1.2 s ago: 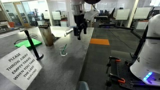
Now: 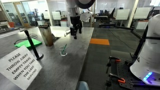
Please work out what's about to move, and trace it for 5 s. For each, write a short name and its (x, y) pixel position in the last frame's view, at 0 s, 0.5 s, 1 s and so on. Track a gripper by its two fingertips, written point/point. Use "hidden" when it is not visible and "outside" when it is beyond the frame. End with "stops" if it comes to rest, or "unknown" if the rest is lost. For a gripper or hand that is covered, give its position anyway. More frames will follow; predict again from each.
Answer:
clear glass cup: (63, 51) (63, 51) (63, 51) (63, 51) (63, 51) (62, 51) (60, 53) (63, 55) (69, 57) (73, 57) (72, 57)
green pen: (64, 49) (64, 49) (64, 49) (64, 49) (64, 49) (63, 49) (61, 51) (64, 52) (71, 54) (74, 54) (74, 55)
gripper: (80, 34)/(76, 39) (71, 39)/(67, 44) (65, 45)/(62, 50) (63, 49)/(60, 54) (62, 51)/(61, 53) (62, 52)/(62, 52) (58, 53)/(58, 53) (61, 55)/(61, 56) (68, 57)/(68, 57) (71, 58)/(71, 58) (71, 57)/(71, 58)

